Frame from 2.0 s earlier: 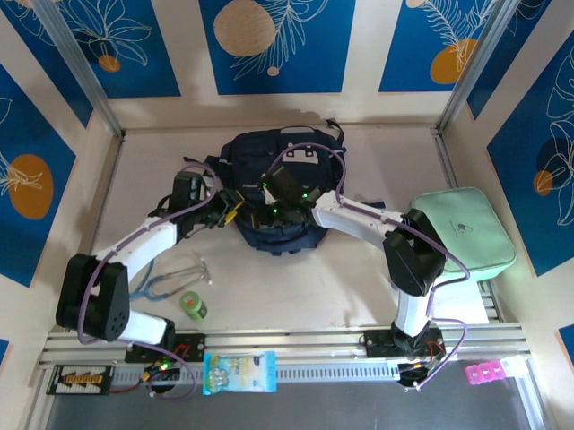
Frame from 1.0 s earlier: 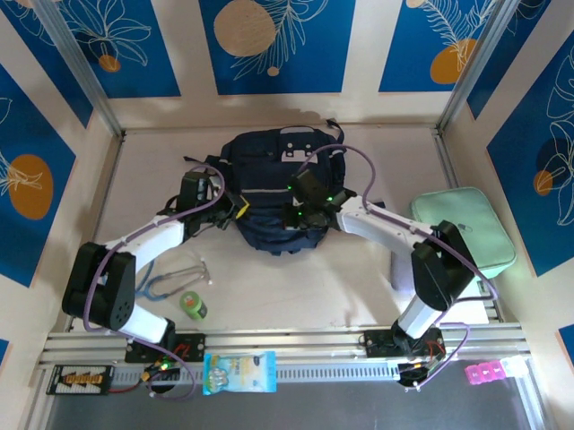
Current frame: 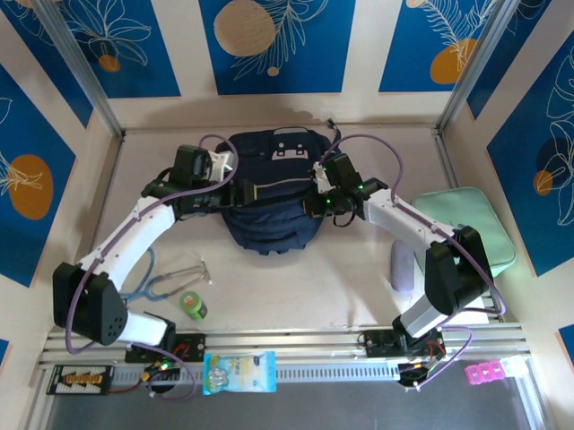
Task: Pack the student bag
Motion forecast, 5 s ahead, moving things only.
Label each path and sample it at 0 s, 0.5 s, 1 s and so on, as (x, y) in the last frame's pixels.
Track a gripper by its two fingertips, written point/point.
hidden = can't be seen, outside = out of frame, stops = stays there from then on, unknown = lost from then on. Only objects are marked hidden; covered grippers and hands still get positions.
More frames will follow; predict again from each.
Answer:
navy blue backpack: (273, 187) (272, 187) (272, 187) (272, 188) (273, 190) (273, 195) (273, 201) stops
robot's left gripper: (238, 195)/(254, 194) (270, 201)/(279, 211) (267, 199)/(275, 210) (274, 198)/(278, 202) (279, 206)/(279, 206) (275, 213)/(275, 213) (266, 225)/(266, 225) (261, 224)/(261, 224) stops
robot's right gripper: (308, 208)/(309, 208) (306, 203)/(306, 203) (305, 203)/(305, 203) (304, 202)/(304, 202) (311, 203)/(311, 203) (327, 200)/(328, 200) (334, 189)/(339, 188) (309, 216)/(319, 210) (308, 217)/(314, 210) (308, 219)/(312, 212) (316, 211)/(317, 209)

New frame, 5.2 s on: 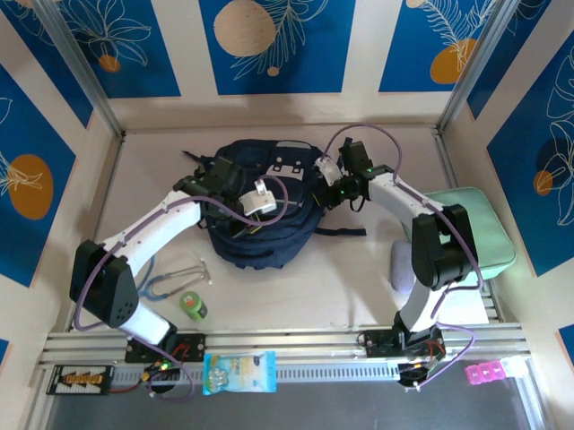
robot's left gripper: (257, 225)/(257, 226) (254, 222)/(260, 235) (233, 195)/(255, 215) (246, 178)/(267, 184) (253, 180)/(272, 183) (255, 178)/(273, 181) (266, 177)/(282, 179) (274, 182)/(287, 181) (275, 185)/(287, 183) (270, 178)/(287, 175) (246, 214)/(265, 213)
robot's right gripper: (319, 198)/(321, 197) (316, 187)/(331, 184) (288, 195)/(306, 195) (284, 211)/(301, 210) (290, 229)/(300, 225) (295, 234)/(304, 224) (299, 223)/(300, 222) (301, 224)/(301, 223) (283, 236)/(284, 236) (301, 227)/(314, 227) (289, 211)/(298, 217)

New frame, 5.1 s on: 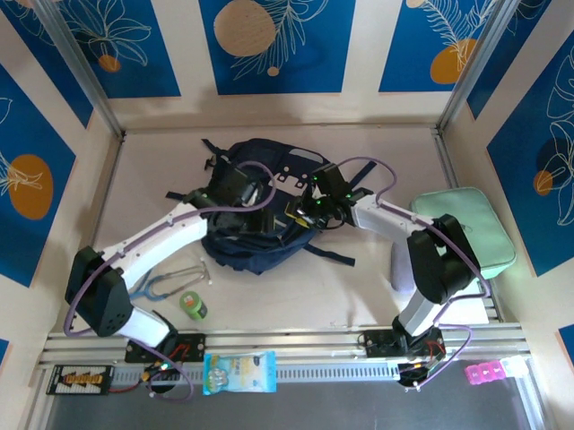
navy blue backpack: (266, 203) (266, 203) (266, 203) (266, 203) (266, 203) (266, 203) (266, 203) (268, 203) (270, 203) (282, 201) (293, 201)
robot's left gripper: (251, 224)/(268, 224) (274, 244)/(284, 244) (280, 240)/(290, 239) (280, 240)/(284, 240) (277, 241)/(285, 241) (281, 240)/(281, 240) (263, 240)/(263, 240) (248, 239)/(251, 239) (249, 240)/(249, 240) (238, 227)/(238, 227) (277, 229)/(277, 229)
robot's right gripper: (289, 213)/(297, 219) (294, 217)/(294, 217) (294, 213)/(294, 213) (294, 213)/(294, 213) (294, 213)/(295, 213) (295, 213)/(295, 213) (296, 213)/(296, 213) (299, 212)/(299, 213) (301, 212)/(301, 212) (317, 195)/(320, 197) (330, 204)/(341, 214)

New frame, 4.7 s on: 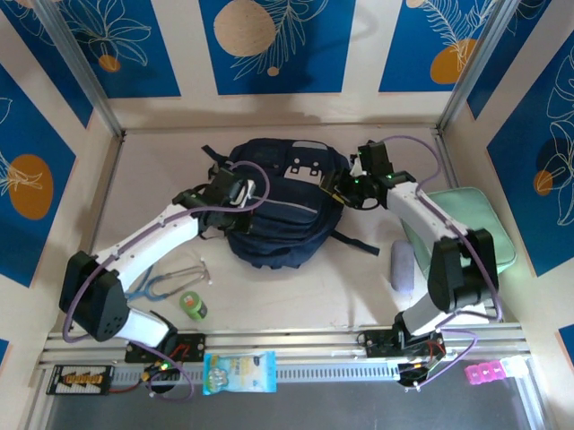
navy blue backpack: (286, 201) (297, 201) (299, 201) (295, 197) (289, 192) (287, 191) stops
lavender pencil case: (403, 265) (403, 265) (403, 265) (403, 265) (403, 265) (403, 265) (403, 265) (403, 266) (393, 264) (380, 261) (381, 262)
robot's left gripper: (248, 222)/(248, 222) (290, 234)/(290, 234) (291, 235)/(291, 235) (267, 230)/(267, 230) (244, 212)/(244, 212) (224, 205)/(247, 210) (196, 196)/(228, 199) (196, 196)/(228, 200) (196, 196)/(228, 200) (199, 198)/(230, 202) (201, 199)/(232, 203)
robot's right gripper: (323, 187)/(334, 195) (323, 219)/(332, 231) (318, 218)/(325, 228) (322, 215)/(323, 215) (305, 201)/(305, 201) (315, 198)/(332, 207) (382, 243)/(406, 256) (388, 247)/(413, 263) (377, 252)/(403, 264) (364, 245)/(389, 260) (366, 252)/(391, 273)

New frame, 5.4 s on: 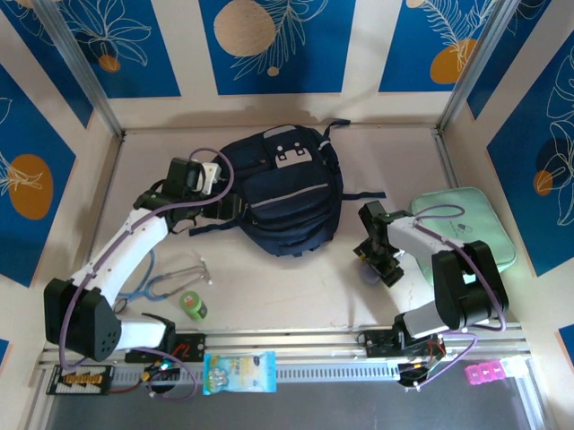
lavender pencil case: (381, 262) (376, 252) (374, 245) (375, 242) (365, 231) (345, 211) (321, 192) (310, 185) (305, 185) (296, 184) hidden
robot's left gripper: (203, 200)/(233, 204) (223, 190)/(251, 196) (279, 202)/(290, 220) (282, 206)/(284, 209) (283, 195)/(283, 195) (294, 175)/(294, 175) (295, 168)/(295, 168) (295, 168)/(295, 168) (296, 168)/(296, 168) (295, 168)/(295, 168) (292, 171)/(304, 180)
robot's right gripper: (367, 260)/(387, 280) (367, 255)/(381, 269) (363, 243)/(378, 256) (364, 240)/(378, 254) (359, 234)/(372, 248) (328, 193)/(339, 206) (308, 179)/(321, 197) (313, 183)/(324, 197) (321, 178)/(326, 183) (303, 178)/(306, 182) (329, 187)/(339, 196)

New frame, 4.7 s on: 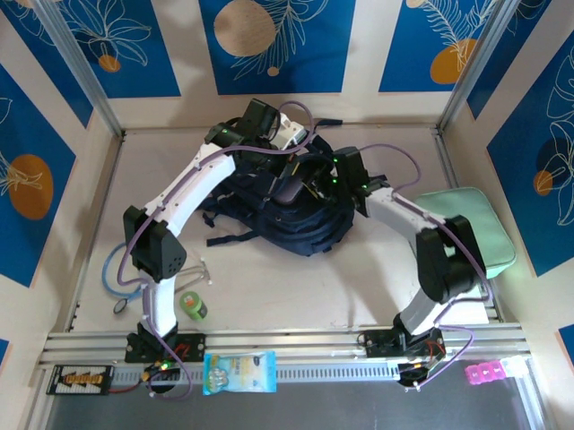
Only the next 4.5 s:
robot's left gripper: (295, 168)/(295, 168) (276, 184)/(292, 192) (252, 197)/(264, 194) (269, 198)/(269, 198) stops
robot's right gripper: (305, 182)/(311, 188) (344, 207)/(357, 218) (329, 221)/(344, 231) (330, 226)/(340, 233) (340, 207)/(355, 214) (291, 222)/(304, 223) (285, 219)/(292, 220) (293, 220)/(295, 221) (311, 221)/(315, 221) (311, 219)/(313, 219)

